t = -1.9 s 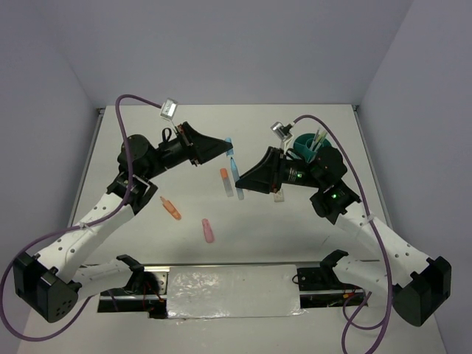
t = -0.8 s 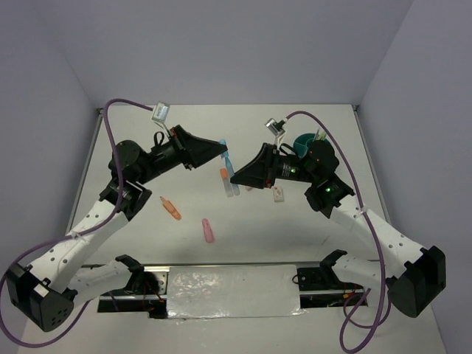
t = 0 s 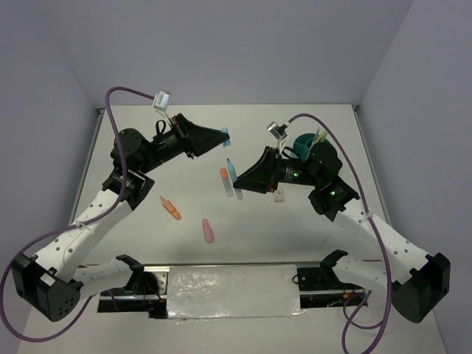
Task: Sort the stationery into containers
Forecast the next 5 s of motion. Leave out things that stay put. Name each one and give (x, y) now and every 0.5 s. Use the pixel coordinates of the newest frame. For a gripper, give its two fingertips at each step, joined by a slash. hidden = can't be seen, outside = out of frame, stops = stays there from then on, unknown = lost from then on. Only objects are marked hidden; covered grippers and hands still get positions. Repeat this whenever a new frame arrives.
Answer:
blue highlighter: (235, 180) (234, 178) (234, 177) (233, 172) (231, 165) (232, 158) (231, 155) (230, 154) (229, 158) stops
blue highlighter cap: (226, 137) (225, 145) (228, 148) (223, 145) (222, 144) (221, 136) (220, 135) (225, 131) (237, 136) stops
robot's left gripper: (227, 134)/(228, 134) (226, 143)/(228, 143) (230, 146)/(231, 147) (224, 143)/(225, 144) (223, 143)/(225, 144) (223, 137)/(225, 138) (224, 136)/(226, 137) (225, 132)/(227, 133) (239, 136)/(243, 138) (240, 139)/(243, 141) (235, 137)/(238, 138)
robot's right gripper: (233, 183)/(233, 181) (232, 180)/(232, 178) (232, 179)/(232, 177) (232, 172)/(232, 170) (229, 166)/(229, 164) (231, 156)/(231, 154) (230, 154)/(229, 153) (230, 149)/(230, 147) (228, 158)/(227, 155) (227, 156)/(226, 152) (225, 150)/(225, 146)

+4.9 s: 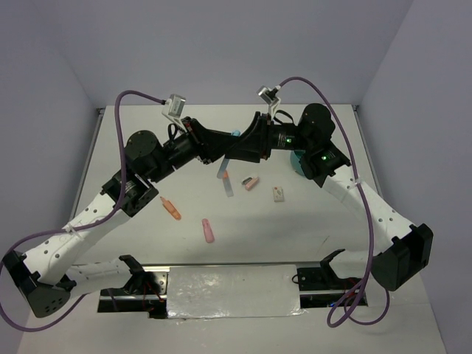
blue highlighter: (227, 160) (229, 156) (258, 145) (301, 136) (305, 145) (303, 149) (301, 151) stops
blue highlighter cap: (235, 138) (236, 135) (257, 131) hidden hidden hidden hidden hidden (296, 145) stops
robot's left gripper: (236, 138)/(240, 139) (229, 135)/(238, 137) (191, 128)/(214, 116) (183, 163)/(207, 156) (182, 179)/(206, 174) (182, 185)/(206, 180) (183, 185)/(207, 180) (168, 187)/(192, 177) (159, 195)/(183, 184) (164, 204)/(188, 195) (166, 204)/(191, 196)
robot's right gripper: (225, 152)/(226, 147) (224, 149)/(224, 146) (261, 135)/(264, 133) (301, 129)/(307, 128) (304, 140)/(310, 139) (300, 143)/(306, 142) (297, 143)/(307, 142) (254, 143)/(275, 137) (215, 176)/(231, 172) (219, 179)/(231, 176) (223, 174)/(228, 173)

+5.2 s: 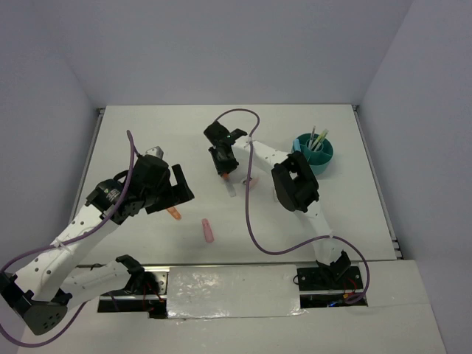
orange-capped grey highlighter: (229, 183) (264, 127) (292, 137) (295, 139) (296, 142) (297, 148) stops
robot's left gripper: (168, 203)/(192, 195) (176, 200)/(200, 193) (179, 198)/(203, 194) (180, 193)/(204, 191) (184, 189)/(208, 189) (188, 186)/(211, 187) (187, 186)/(210, 187) (170, 185)/(196, 181) (151, 206)/(174, 196) (159, 211)/(175, 202) (168, 208)/(173, 204)
robot's right gripper: (222, 174)/(227, 173) (256, 115)/(261, 112) (283, 126)/(288, 123) (284, 129)/(289, 126) (285, 133)/(289, 130) (287, 139)/(293, 136) (282, 132)/(302, 121) (269, 153)/(293, 149) (258, 189)/(276, 187) (252, 198)/(270, 193) (248, 196)/(270, 189)

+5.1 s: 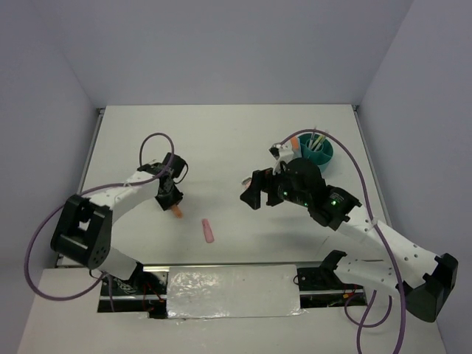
orange correction tape pen: (174, 207) (214, 182) (226, 178) (232, 177) (234, 177) (233, 179) (231, 182) (219, 152) (221, 159) stops
robot's left gripper: (170, 207)/(175, 203) (218, 180)/(223, 176) (225, 180)/(231, 177) (221, 174)/(243, 164) (224, 154)/(234, 155) (235, 155)/(235, 156) (228, 161)/(229, 161) (212, 133)/(213, 133) (218, 141)/(218, 141) (226, 143)/(227, 143) (212, 132)/(225, 130)
robot's right gripper: (241, 196)/(261, 189) (226, 192)/(237, 191) (226, 190)/(231, 190) (230, 186)/(232, 186) (233, 185)/(233, 185) (231, 184)/(231, 184) (234, 190)/(234, 188) (234, 177)/(238, 170) (218, 161)/(220, 161) (213, 159)/(214, 159) (214, 161)/(214, 161)

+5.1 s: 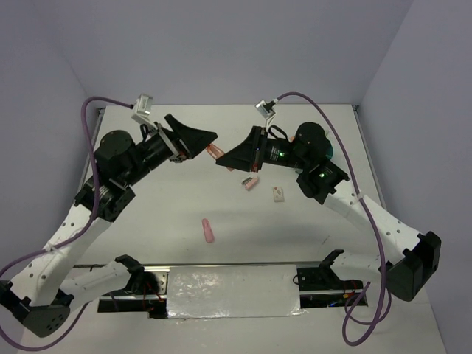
orange correction tape pen: (219, 156) (219, 153) (218, 153) (217, 152) (215, 151) (212, 147) (207, 140) (213, 143) (263, 156) (323, 158) (329, 161)
robot's left gripper: (202, 136)/(216, 133) (210, 149)/(213, 145) (211, 142)/(210, 141) (210, 139)/(210, 139) (209, 140)/(210, 140) (208, 137)/(209, 137) (207, 134)/(207, 134) (212, 133)/(214, 133) (183, 140)/(206, 132) (178, 173)/(203, 166) (176, 190)/(201, 183)
robot's right gripper: (217, 160)/(217, 159) (220, 159)/(219, 158) (220, 162)/(220, 160) (222, 163)/(221, 162) (221, 163)/(221, 162) (215, 154)/(215, 153) (201, 140)/(201, 139) (206, 144)/(206, 143) (255, 151)/(257, 152) (329, 159)/(332, 161) (322, 161)/(324, 164)

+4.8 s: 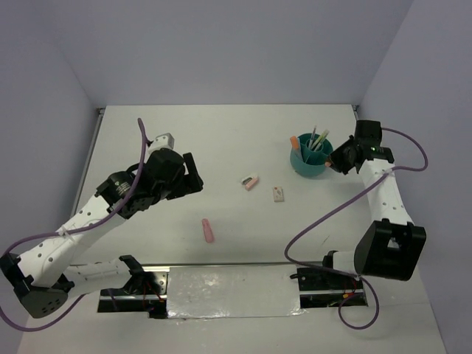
pink correction tape pen: (208, 231) (208, 231) (208, 231) (208, 231) (207, 231) (224, 208) (236, 196) (238, 196) (273, 182) (312, 165) (316, 162)
robot's left gripper: (175, 188)/(201, 181) (175, 193)/(200, 186) (175, 200)/(200, 193) (187, 222)/(210, 217) (200, 228)/(211, 226) (215, 216)/(220, 214) (234, 190)/(239, 187) (236, 193)/(241, 190) (203, 183)/(225, 168) (180, 196)/(204, 183) (173, 210)/(198, 198)
robot's right gripper: (326, 161)/(328, 164) (320, 161)/(322, 163) (315, 153)/(322, 164) (307, 143)/(318, 154) (287, 173)/(303, 179) (258, 201)/(272, 199) (240, 209)/(252, 207) (234, 199)/(238, 199) (269, 185)/(271, 186) (314, 169)/(315, 171) (314, 161)/(315, 163)

